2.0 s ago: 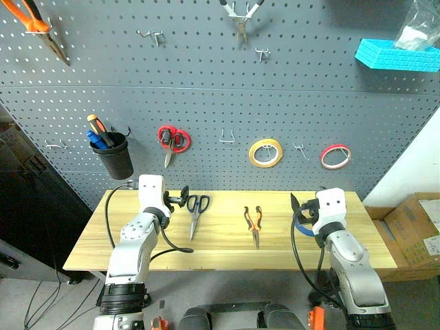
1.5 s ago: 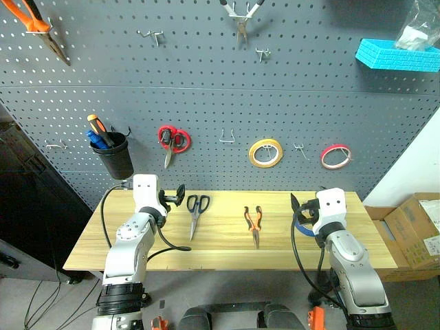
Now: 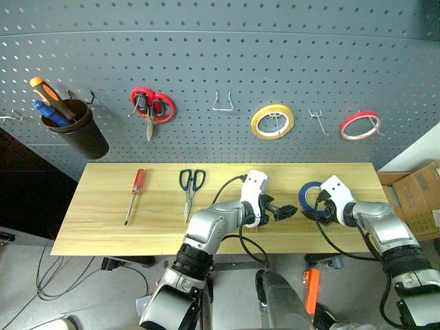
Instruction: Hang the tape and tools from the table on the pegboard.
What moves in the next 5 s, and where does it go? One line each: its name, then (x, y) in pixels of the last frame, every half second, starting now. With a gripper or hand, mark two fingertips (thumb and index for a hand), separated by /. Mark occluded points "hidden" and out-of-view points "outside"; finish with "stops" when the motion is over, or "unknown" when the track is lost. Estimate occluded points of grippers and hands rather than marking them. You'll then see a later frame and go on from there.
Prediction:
blue tape roll: (315, 198) (316, 194) (322, 197) (329, 202) (325, 163) (330, 137) (329, 135) (315, 130) stops
left gripper: (273, 199)/(297, 209) (269, 201)/(294, 211) (267, 192)/(292, 201) (266, 180)/(291, 191) (248, 171)/(271, 178) (240, 167)/(262, 172) (249, 161)/(273, 166) (250, 161)/(276, 167) (222, 185)/(248, 191) (195, 210)/(221, 216) (185, 218)/(211, 225)
right gripper: (302, 212)/(323, 200) (308, 208)/(327, 198) (312, 213)/(324, 205) (316, 219)/(322, 214) (305, 185)/(312, 177) (307, 162)/(314, 152) (309, 158)/(318, 147) (299, 161)/(318, 145) (277, 180)/(299, 169) (254, 198)/(280, 193) (249, 204)/(274, 202)

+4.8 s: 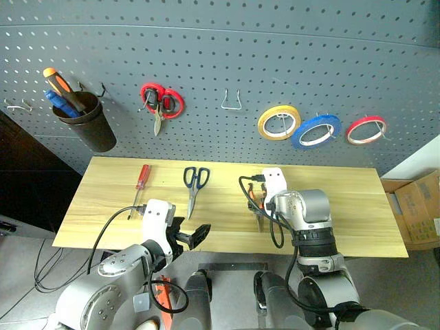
blue tape roll: (316, 132) (319, 131) (318, 130) (325, 130) (330, 132) (328, 137) (323, 141) (320, 142) (324, 142) (324, 142) (321, 141)
small orange-and-black needle-nose pliers: (257, 206) (257, 205) (258, 203) (260, 204) (253, 176) (242, 112) (242, 67) (243, 75) (243, 93) (245, 101) (249, 108)
left gripper: (184, 218)/(211, 225) (186, 219)/(212, 224) (188, 217)/(214, 224) (199, 202)/(225, 208) (203, 174)/(229, 178) (176, 133)/(205, 135) (168, 120)/(199, 120) (170, 129)/(200, 129) (168, 134)/(198, 133) (165, 134)/(195, 134) (159, 134)/(189, 135)
right gripper: (248, 204)/(274, 202) (250, 204)/(273, 202) (252, 201)/(266, 200) (255, 204)/(265, 200) (245, 181)/(261, 174) (231, 119)/(253, 110) (230, 75)/(251, 70) (232, 79)/(252, 77) (228, 97)/(257, 94) (227, 113)/(260, 105) (228, 129)/(261, 113)

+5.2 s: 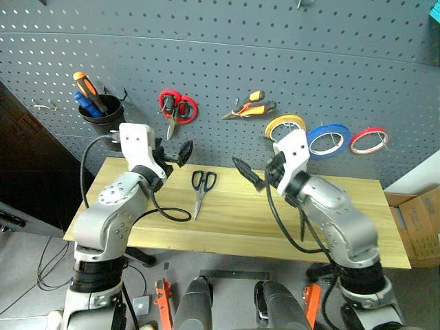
blue tape roll: (327, 141) (310, 133) (314, 129) (318, 129) (320, 127) (318, 128) (320, 136) (321, 142) (322, 144) (319, 144) (316, 143)
small orange-and-black needle-nose pliers: (250, 107) (234, 101) (236, 96) (236, 96) (236, 94) (236, 94) (244, 103) (248, 109) stops
blue-handled scissors: (201, 192) (191, 192) (191, 188) (191, 188) (194, 186) (190, 182) (177, 169) (162, 137) (165, 127) (171, 128) (173, 132)
left gripper: (160, 138)/(191, 140) (175, 195)/(203, 197) (167, 207)/(192, 208) (177, 196)/(201, 198) (188, 195)/(194, 196) (186, 192)/(192, 192) (174, 182)/(181, 182) (162, 155)/(169, 155) (166, 144)/(172, 145) (168, 144)/(178, 145) (150, 147)/(176, 148)
right gripper: (232, 157)/(269, 140) (221, 214)/(227, 175) (240, 227)/(241, 191) (250, 223)/(252, 192) (250, 219)/(253, 188) (249, 201)/(258, 171) (234, 186)/(251, 154) (227, 175)/(244, 143) (227, 170)/(246, 140) (230, 168)/(249, 139) (233, 171)/(253, 143)

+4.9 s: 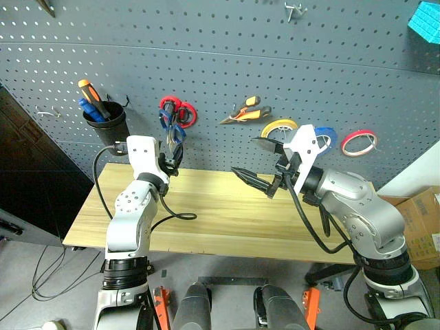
blue tape roll: (317, 143) (313, 142) (323, 133) (326, 123) (324, 115) (321, 113) (319, 112) (321, 116) (319, 131) (322, 142) (325, 146)
small orange-and-black needle-nose pliers: (247, 112) (243, 111) (247, 100) (242, 88) (234, 80) (233, 77) (231, 76) (234, 79) (242, 99) (249, 109) (254, 112)
blue-handled scissors: (173, 133) (175, 129) (173, 116) (156, 105) (141, 99) (141, 98) (141, 98) (143, 100) (162, 116) (176, 121) (183, 124)
red-handled screwdriver: hidden (145, 196) (144, 188) (136, 183) (128, 182) (127, 181) (128, 181) (159, 188) (157, 131) (128, 83) (97, 66)
left gripper: (155, 142)/(181, 144) (129, 166)/(159, 166) (97, 179)/(125, 180) (118, 178)/(144, 179) (120, 175)/(144, 177) (122, 174)/(141, 175) (127, 173)/(137, 175) (160, 179)/(169, 182) (154, 124)/(165, 128) (122, 79)/(134, 79) (93, 63)/(103, 61)
right gripper: (231, 168)/(251, 140) (243, 186)/(261, 158) (203, 185)/(223, 160) (198, 185)/(218, 162) (218, 188)/(237, 166) (228, 188)/(248, 167) (231, 187)/(250, 165) (230, 169)/(252, 148) (229, 138)/(250, 116) (220, 117)/(241, 94) (213, 101)/(237, 79)
human hand: outside outside outside outside outside outside (417, 283)/(421, 294) (420, 284)/(424, 294) (417, 301)/(423, 310) (418, 308)/(423, 315) (420, 307)/(425, 314)

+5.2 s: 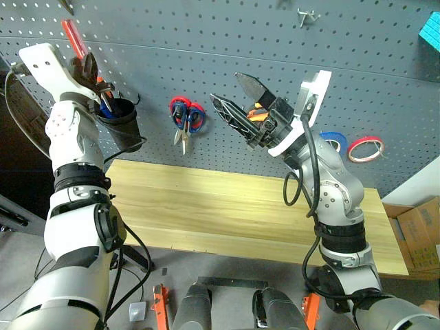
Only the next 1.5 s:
red-handled screwdriver: (85, 60) (94, 77) (113, 113) hidden
left gripper: (82, 57)/(90, 54) (91, 71)/(99, 67) (88, 73)/(121, 63) (112, 52)/(156, 53)
right gripper: (210, 95)/(235, 73) (214, 96)/(240, 76) (219, 104)/(245, 83) (230, 124)/(258, 103)

